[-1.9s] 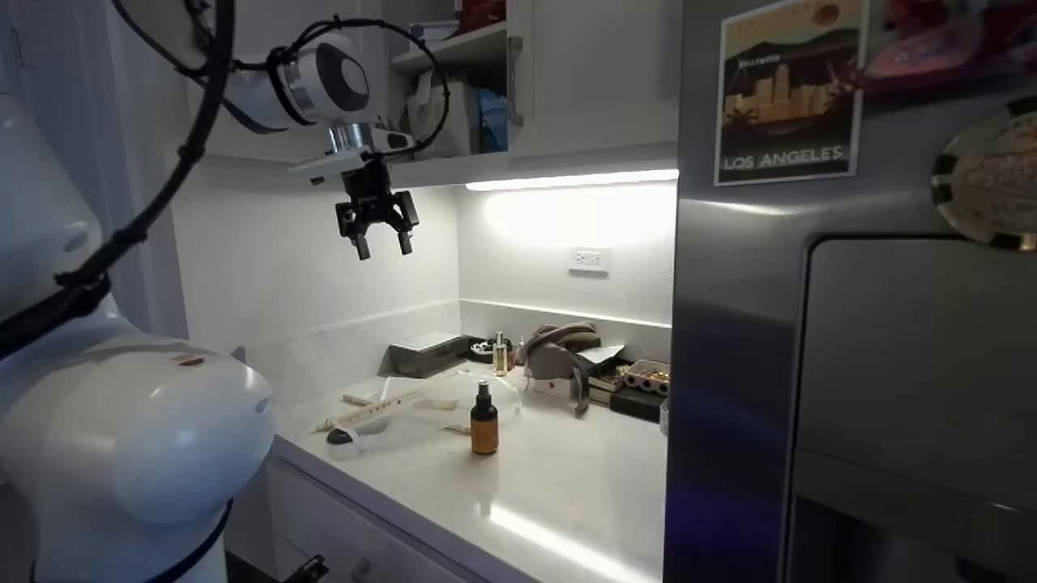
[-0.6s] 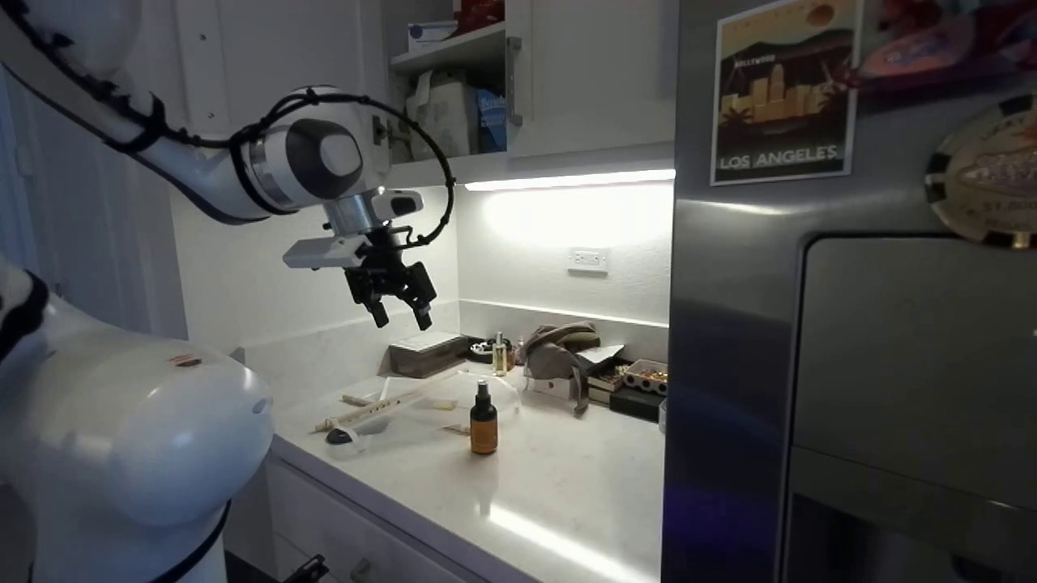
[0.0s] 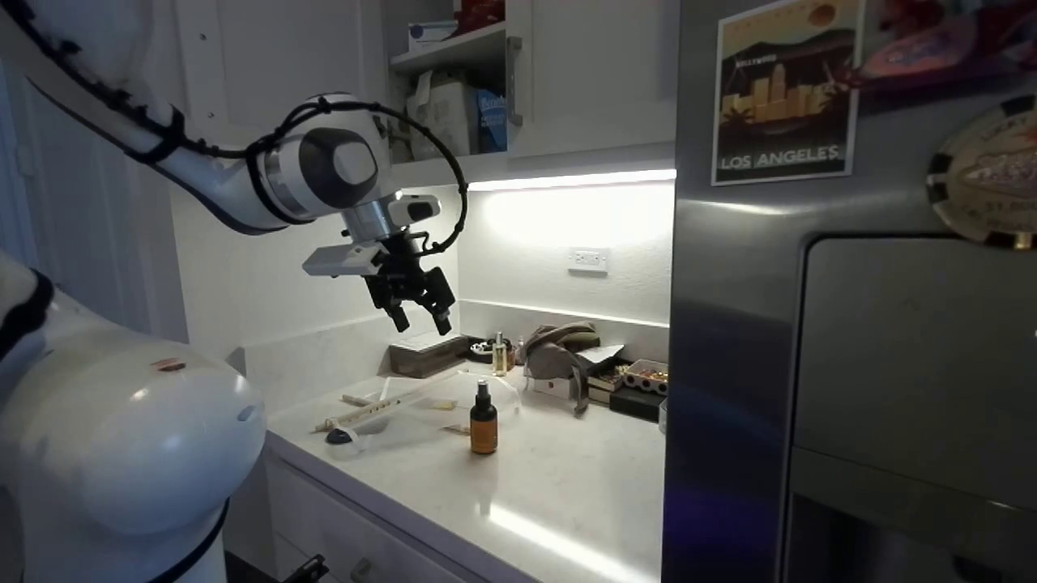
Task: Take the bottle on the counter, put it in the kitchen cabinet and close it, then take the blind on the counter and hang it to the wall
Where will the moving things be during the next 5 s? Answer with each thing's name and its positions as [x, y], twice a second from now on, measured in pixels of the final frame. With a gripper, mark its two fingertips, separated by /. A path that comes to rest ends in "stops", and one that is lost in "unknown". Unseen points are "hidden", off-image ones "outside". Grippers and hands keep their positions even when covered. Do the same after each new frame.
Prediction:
gripper: [445, 330]/[406, 328] [447, 338]/[407, 335] [463, 348]/[425, 346] [461, 375]/[427, 374] [465, 384]/[434, 385] [468, 402]/[438, 404] [476, 413]/[448, 416] [485, 418]/[459, 417] [510, 432]/[480, 425] [519, 447]/[481, 432] [535, 465]/[489, 445]

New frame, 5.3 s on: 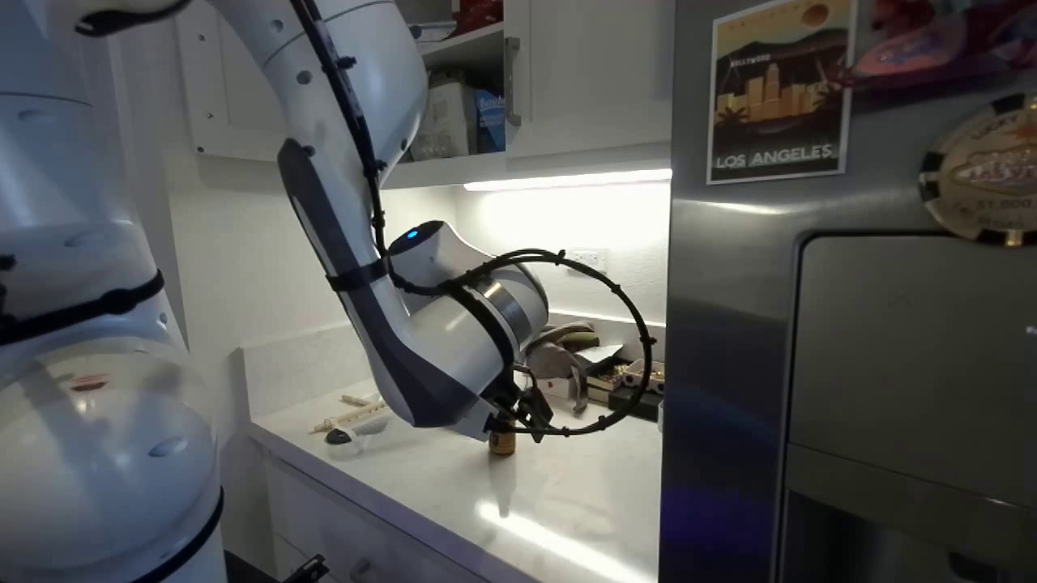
gripper: [536, 435]/[489, 420] [503, 414]/[457, 405] [479, 410]/[437, 405] [483, 432]/[446, 428] [496, 438]/[463, 434] [517, 443]/[483, 436] [523, 449]/[489, 440] [514, 445]/[480, 437] [513, 433]/[478, 426] [516, 432]/[490, 429] [506, 430]/[487, 427]

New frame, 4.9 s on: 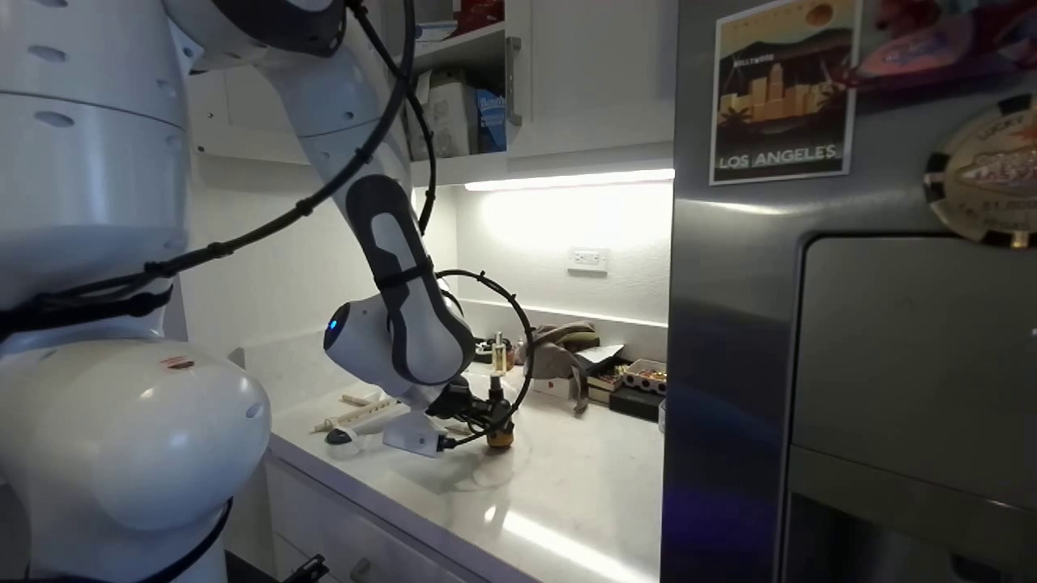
amber spray bottle: [497, 415] [494, 407] [486, 369] [464, 324] [436, 277] [422, 220] [429, 172] [434, 160] [439, 149] [444, 136] [448, 123]
gripper: [506, 430]/[488, 427] [503, 424]/[485, 421] [493, 382]/[475, 379] [474, 343]/[457, 341] [444, 293]/[428, 292] [431, 236]/[414, 235] [440, 187]/[423, 187] [452, 169]/[435, 168] [451, 171]/[435, 170] [455, 151]/[440, 152] [462, 138]/[446, 139]

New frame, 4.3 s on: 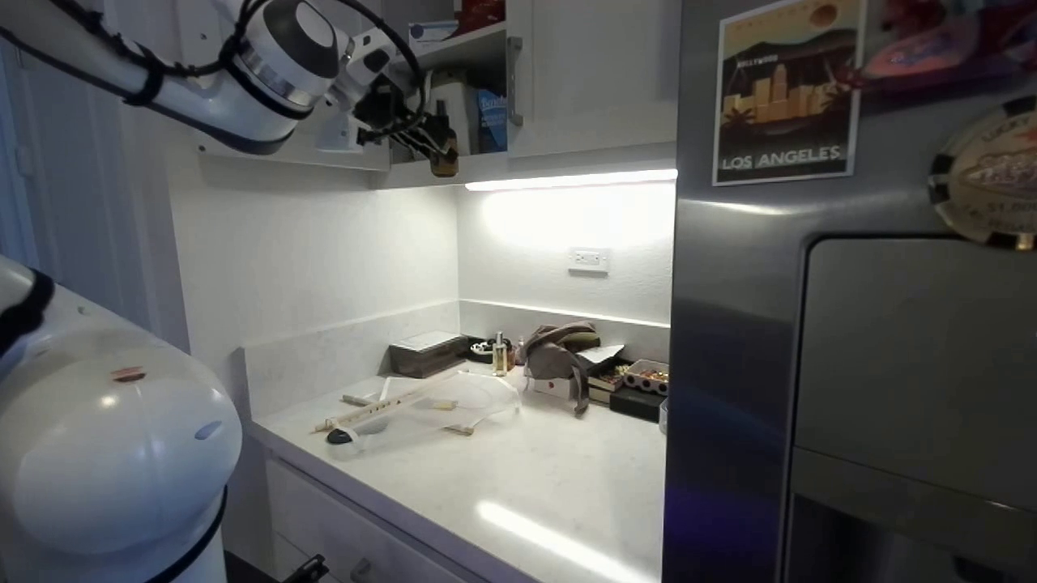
amber spray bottle: [442, 141] [447, 127] [451, 114] [460, 111] [467, 113] [470, 120] [476, 125] stops
gripper: [453, 158]/[436, 158] [461, 143]/[446, 144] [462, 128]/[446, 129] [472, 122]/[456, 126] [477, 124]/[462, 128] [472, 136]/[457, 141] [488, 139]/[473, 143] [482, 141]/[467, 145] [482, 148]/[457, 154] [484, 135]/[458, 143] [486, 115]/[461, 126]

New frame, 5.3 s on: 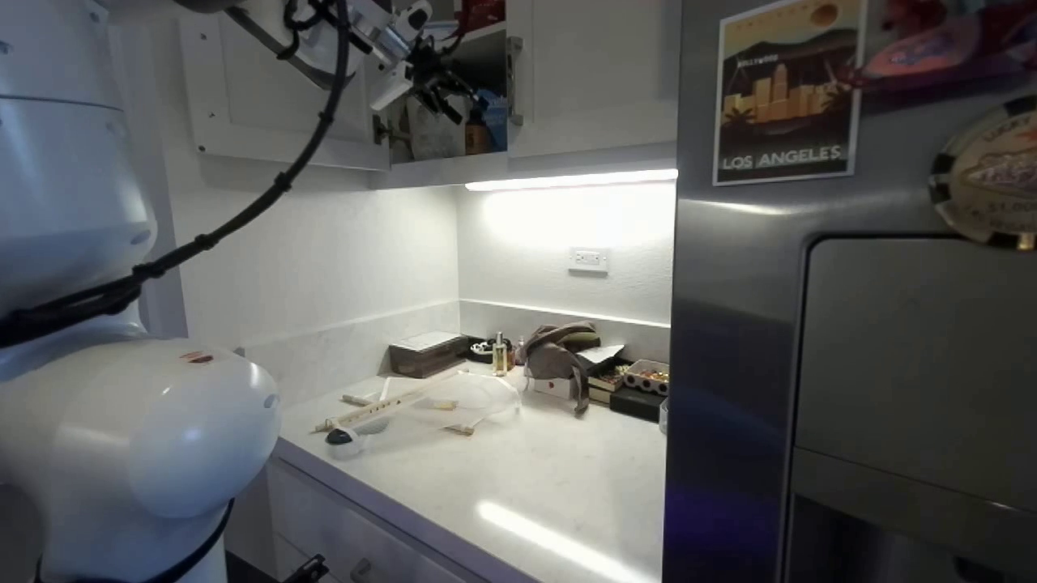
gripper: [484, 108]/[459, 120] [474, 113]/[448, 127] [462, 126]/[431, 140] [464, 138]/[430, 153] [455, 165]/[418, 177] [413, 190]/[377, 197] [322, 180]/[291, 185] [283, 127]/[253, 129] [291, 107]/[252, 99] [301, 111]/[261, 103] [289, 101]/[240, 98]

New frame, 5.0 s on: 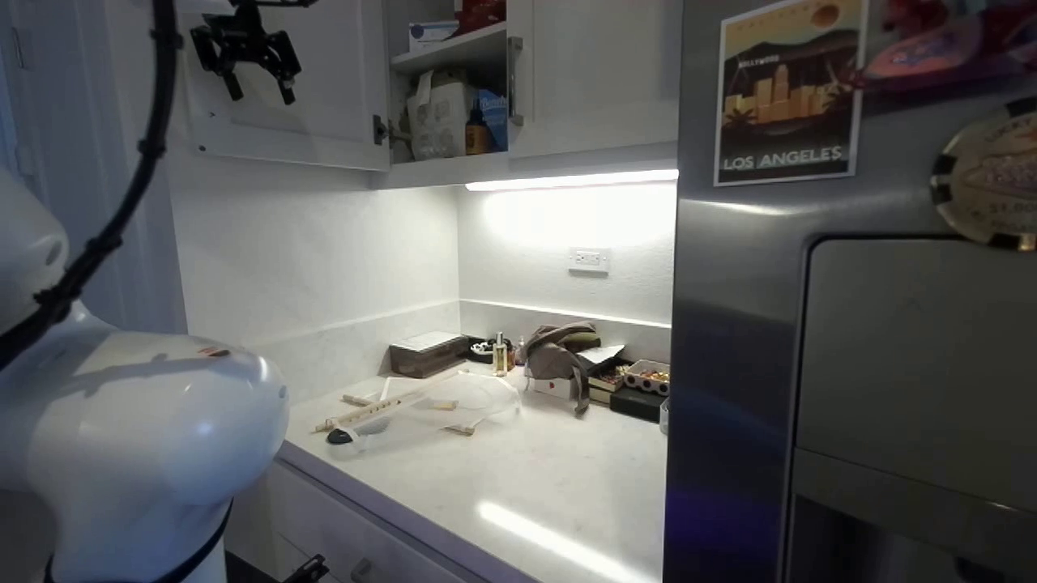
gripper: [289, 101]/[240, 98] [282, 86]/[228, 79] [260, 70]/[201, 60] [243, 54]/[182, 40] [213, 37]/[148, 22] [195, 24]/[132, 8] [211, 26]/[153, 15] [229, 39]/[176, 31] [221, 44]/[191, 41] [243, 39]/[196, 37] [265, 38]/[220, 39]

